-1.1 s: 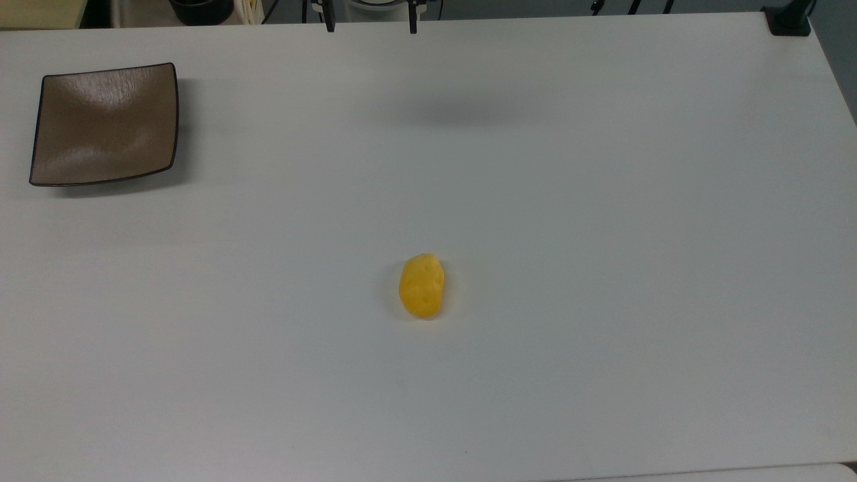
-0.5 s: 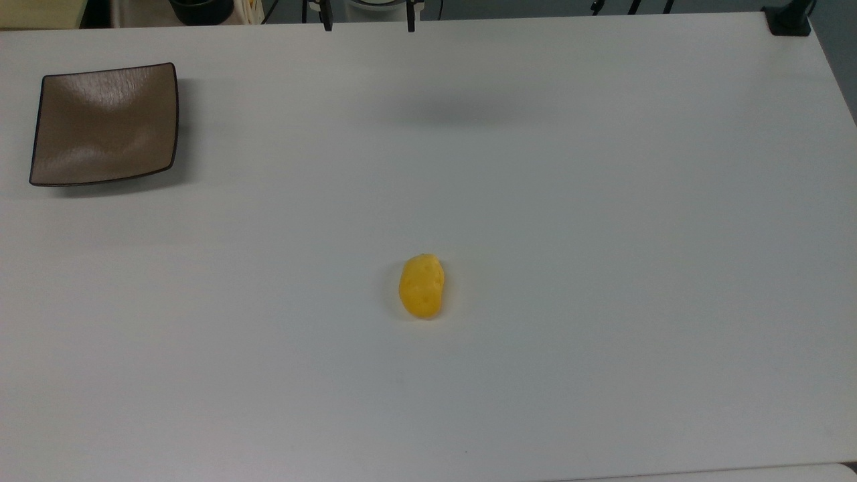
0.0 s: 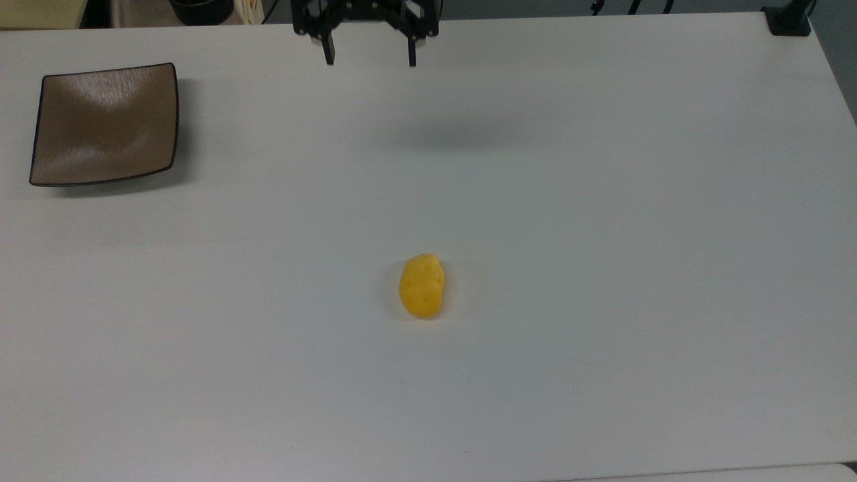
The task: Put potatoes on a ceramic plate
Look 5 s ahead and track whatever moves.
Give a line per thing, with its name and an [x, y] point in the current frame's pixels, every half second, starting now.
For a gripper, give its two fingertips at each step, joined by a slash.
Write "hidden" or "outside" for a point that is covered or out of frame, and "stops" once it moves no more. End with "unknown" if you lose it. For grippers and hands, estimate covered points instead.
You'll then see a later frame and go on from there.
yellow potato: [422, 287] [422, 287] [422, 287] [422, 287] [422, 287] [426, 287] [424, 289] [414, 253] [377, 121] [277, 21] [135, 0]
gripper: [335, 61]/[409, 62] [345, 137]/[417, 138] [356, 198]/[423, 199] [381, 248]/[444, 248] [395, 276]/[455, 275] [402, 287]/[455, 287] [405, 292]/[445, 291] [394, 261]/[440, 261] [352, 130]/[403, 131] [263, 11]/[315, 6] outside

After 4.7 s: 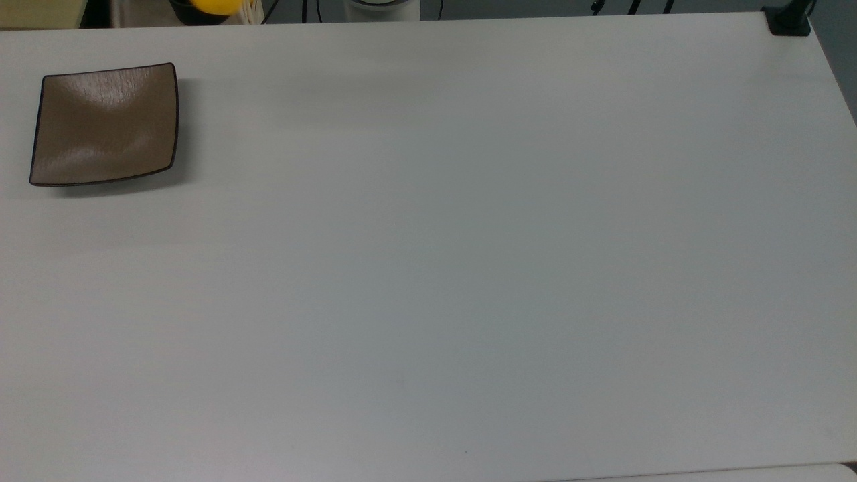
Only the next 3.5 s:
yellow potato: [214, 0] [78, 0] [73, 67] [92, 104] [105, 124] stops
gripper: outside outside [58, 70]/[101, 73] [82, 109]/[122, 109] [89, 126]/[132, 126] [73, 111]/[133, 113] outside outside

